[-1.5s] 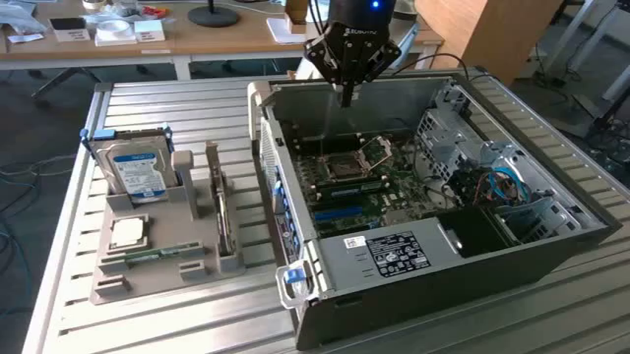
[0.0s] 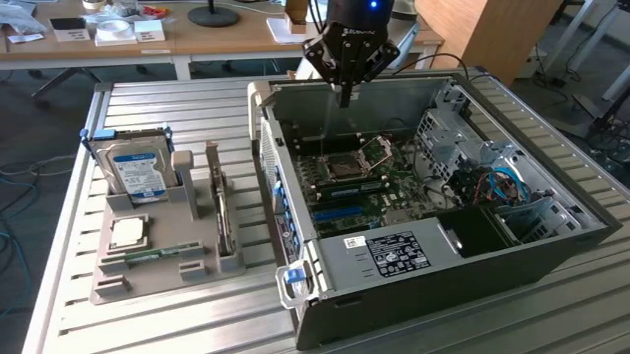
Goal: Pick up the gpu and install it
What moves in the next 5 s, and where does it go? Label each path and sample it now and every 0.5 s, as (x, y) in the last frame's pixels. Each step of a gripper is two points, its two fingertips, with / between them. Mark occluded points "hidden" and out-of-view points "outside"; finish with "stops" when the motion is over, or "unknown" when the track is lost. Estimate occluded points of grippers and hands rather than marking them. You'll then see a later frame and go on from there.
gripper: (341, 105)/(341, 105) (336, 105)/(336, 105) (331, 105)/(331, 105) (330, 106)/(329, 106) (328, 106)/(328, 106) (326, 106)/(326, 106) (324, 106)/(324, 106) (324, 106)/(323, 106) (322, 106)/(322, 106) (319, 107)/(319, 107) (315, 107)/(315, 107)

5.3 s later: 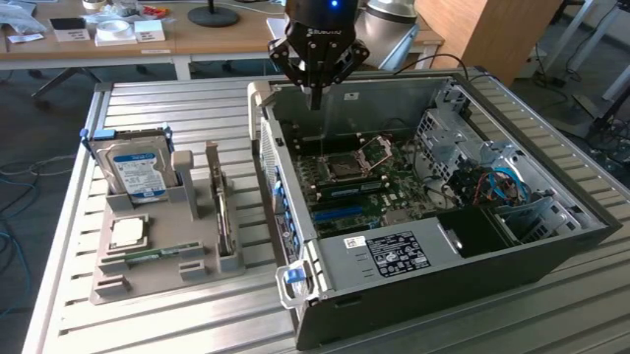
gripper: (313, 107)/(313, 107) (308, 108)/(308, 108) (303, 108)/(303, 108) (297, 109)/(297, 109) (290, 109)/(290, 109) (283, 110)/(282, 110) (276, 111)/(275, 111) (270, 111)/(269, 112) (263, 112)/(263, 112) (258, 113)/(257, 113) (254, 113)/(254, 113)

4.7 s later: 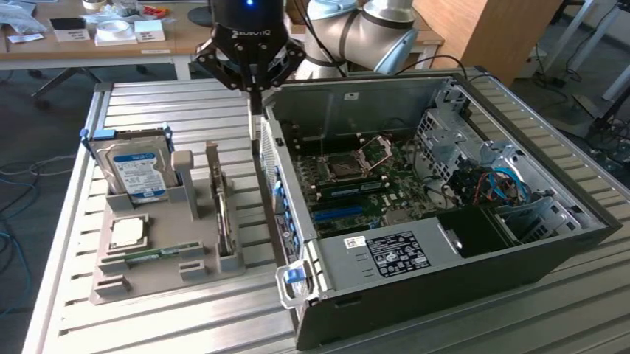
gripper: (256, 113)/(256, 113) (253, 113)/(252, 113) (246, 114)/(246, 114) (239, 114)/(239, 114) (232, 115)/(232, 115) (226, 116)/(226, 116) (220, 116)/(219, 116) stops

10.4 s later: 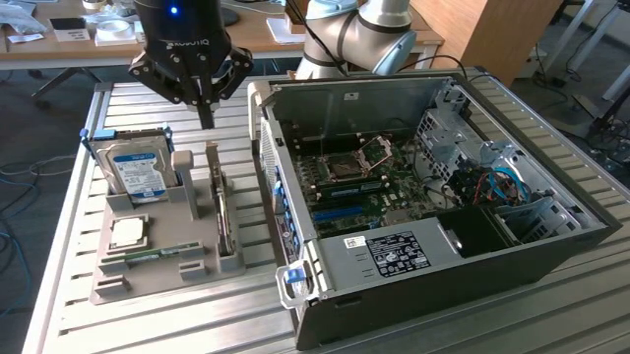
gripper: (209, 128)/(209, 128) (210, 132)/(209, 132) (210, 138)/(210, 138) (210, 140)/(210, 140) (206, 141)/(205, 141) (203, 142)/(203, 142) stops

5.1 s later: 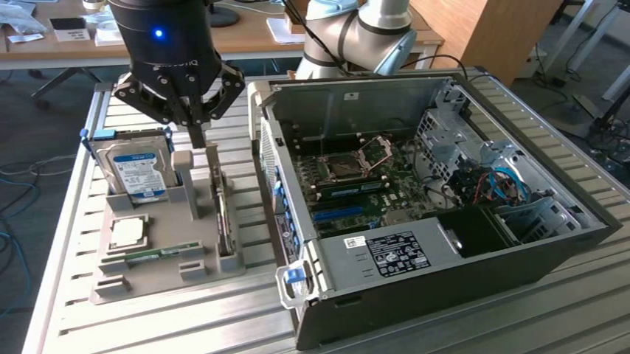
gripper: (201, 147)/(201, 147) (205, 146)/(197, 147) (213, 145)/(189, 148) (214, 145)/(188, 148) (215, 151)/(189, 154) (216, 156)/(190, 159) (217, 159)/(191, 162) (217, 159)/(191, 162) (217, 161)/(191, 164) (218, 165)/(192, 168) (218, 168)/(193, 171)

